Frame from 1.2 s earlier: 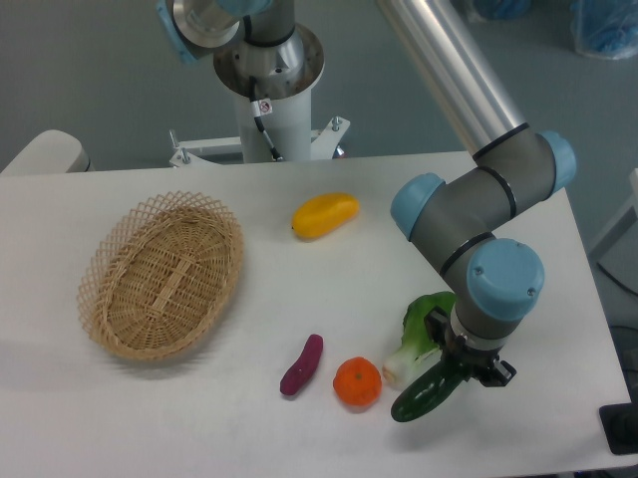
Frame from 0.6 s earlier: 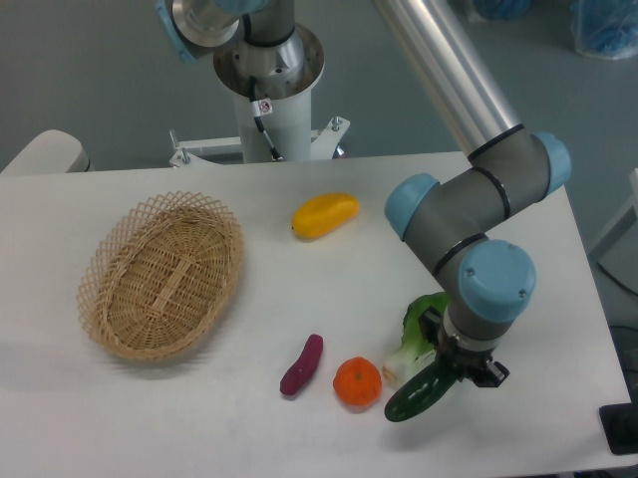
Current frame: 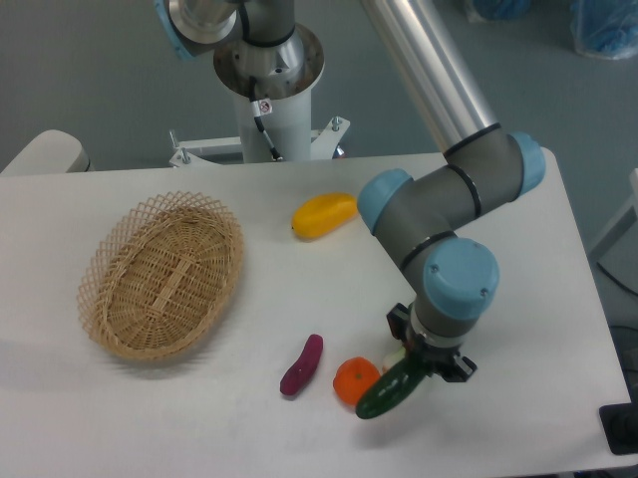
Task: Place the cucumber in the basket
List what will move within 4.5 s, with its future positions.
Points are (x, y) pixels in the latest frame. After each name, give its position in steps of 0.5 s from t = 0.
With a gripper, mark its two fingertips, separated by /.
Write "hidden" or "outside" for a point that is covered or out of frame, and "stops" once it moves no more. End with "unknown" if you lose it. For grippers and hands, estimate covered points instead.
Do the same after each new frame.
dark green cucumber: (399, 383) (335, 337) (257, 292) (199, 277) (172, 281) (169, 286) stops
gripper: (429, 369)/(416, 358) (372, 329)/(361, 318) (291, 281)/(282, 269) (215, 272)/(207, 260) (198, 276)/(187, 260) (200, 292)/(172, 251) (230, 306)/(197, 266) (278, 337)/(242, 296) (360, 365)/(320, 321) (416, 381)/(375, 336)

